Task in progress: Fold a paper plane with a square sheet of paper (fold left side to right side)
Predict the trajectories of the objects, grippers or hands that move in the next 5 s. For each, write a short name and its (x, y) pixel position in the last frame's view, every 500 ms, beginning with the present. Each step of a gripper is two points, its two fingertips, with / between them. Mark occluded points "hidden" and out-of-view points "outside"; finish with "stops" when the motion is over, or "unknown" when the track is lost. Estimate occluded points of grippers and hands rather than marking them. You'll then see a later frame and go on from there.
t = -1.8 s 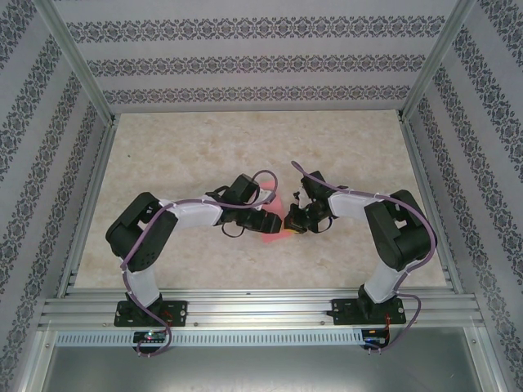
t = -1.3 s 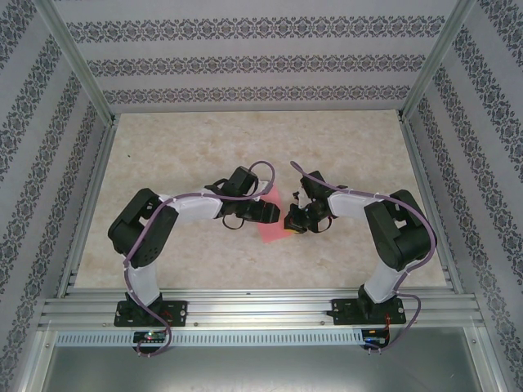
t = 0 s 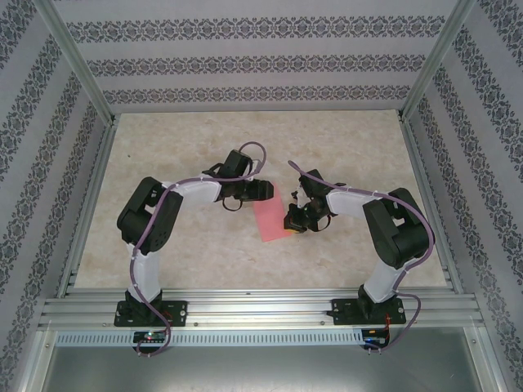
robot's left gripper: (258, 195)/(271, 194) (254, 193)/(266, 191) (262, 213)/(273, 212) (260, 212)/(272, 211) (257, 200)/(269, 198) (249, 190)/(261, 187) (244, 185)/(256, 181) (260, 207)/(271, 204) (258, 204)/(269, 202) (251, 185)/(263, 182) (238, 173)/(251, 170)

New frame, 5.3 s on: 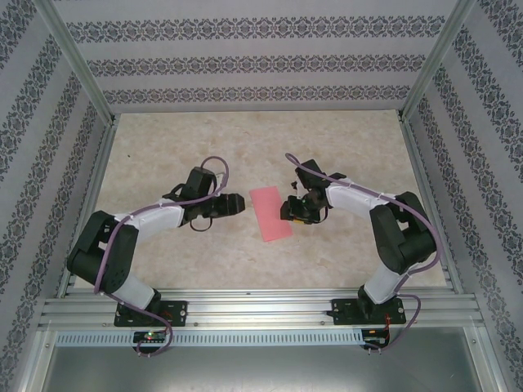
robot's left gripper: (230, 208)/(244, 205) (228, 210)/(241, 207) (228, 211)/(242, 209) (228, 213)/(242, 211) (237, 211)/(247, 210) (252, 220)/(262, 219) (251, 226)/(261, 224) (251, 226)/(261, 225) (251, 226)/(261, 225) (251, 226)/(261, 225) (251, 217)/(262, 217)
robot's right gripper: (283, 219)/(293, 221) (276, 226)/(289, 229) (275, 227)/(291, 230) (268, 235)/(286, 237) (266, 224)/(284, 228) (276, 192)/(291, 198) (268, 183)/(283, 187) (267, 186)/(282, 190) (266, 190)/(279, 194) (264, 195)/(275, 198) (265, 202)/(276, 205)

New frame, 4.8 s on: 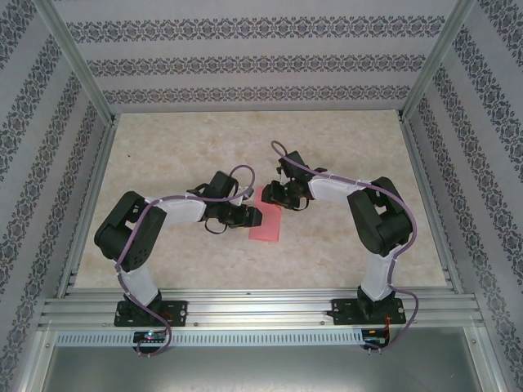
robot's left gripper: (251, 224)/(262, 223) (249, 216)/(260, 216) (245, 213)/(258, 217) (247, 218)/(260, 225) (261, 227)/(274, 237) (270, 229)/(283, 242) (266, 228)/(277, 240) (269, 231)/(272, 234) (270, 232)/(271, 232) (267, 230)/(267, 230) (263, 227)/(264, 228)
robot's right gripper: (264, 200)/(274, 204) (269, 198)/(280, 202) (268, 200)/(276, 203) (271, 199)/(276, 202) (272, 200)/(274, 201) (271, 199)/(273, 200) (272, 199)/(273, 200) (272, 201)/(274, 202) (271, 199)/(277, 202) (284, 193)/(290, 197) (284, 222)/(286, 223)

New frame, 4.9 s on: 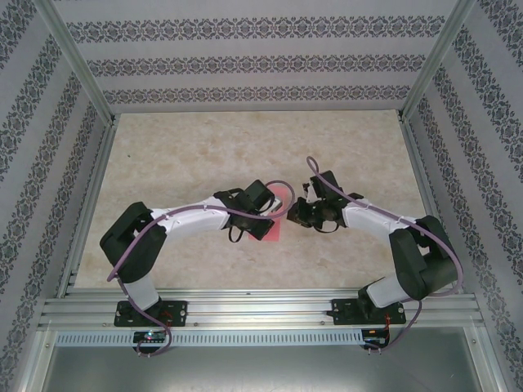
robot's left gripper: (264, 228)/(265, 229) (259, 222)/(260, 223) (255, 221)/(257, 222) (253, 219)/(255, 220) stops
robot's right gripper: (287, 218)/(289, 219) (277, 230)/(278, 230) (275, 229)/(277, 230) stops

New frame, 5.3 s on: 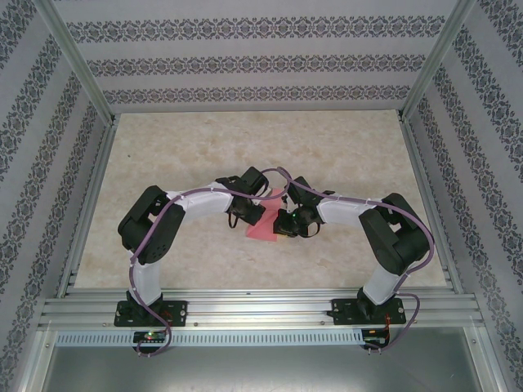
robot's left gripper: (253, 216)/(254, 217) (252, 217)/(254, 218) (252, 217)/(254, 218) (252, 217)/(254, 218) (252, 217)/(254, 218) (252, 217)/(254, 218) (253, 217)/(254, 218) (252, 212)/(258, 215) (252, 214)/(260, 217) (254, 228)/(262, 231) (252, 231)/(259, 233)
robot's right gripper: (275, 233)/(277, 234) (274, 233)/(277, 234) (275, 215)/(277, 216) (266, 214)/(267, 215) (262, 210)/(264, 211) (265, 215)/(267, 216) stops

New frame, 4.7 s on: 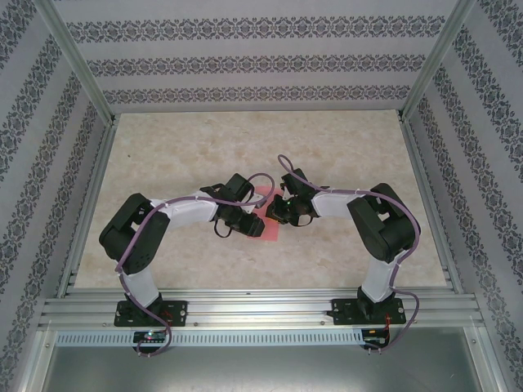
robot's left gripper: (253, 230)/(260, 232) (251, 231)/(258, 234) (251, 231)/(258, 234) (251, 231)/(257, 234) (251, 231)/(257, 234) (254, 229)/(260, 231) (255, 228)/(261, 230) (256, 228)/(262, 230) (254, 228)/(261, 230) (262, 224)/(268, 226) (266, 222)/(272, 223)
robot's right gripper: (266, 218)/(268, 218) (266, 218)/(268, 218) (267, 217)/(268, 217) (262, 222)/(263, 222) (264, 222)/(265, 222) (271, 216)/(273, 217) (285, 210)/(286, 210) (275, 210)/(276, 210) (274, 214)/(275, 215) stops

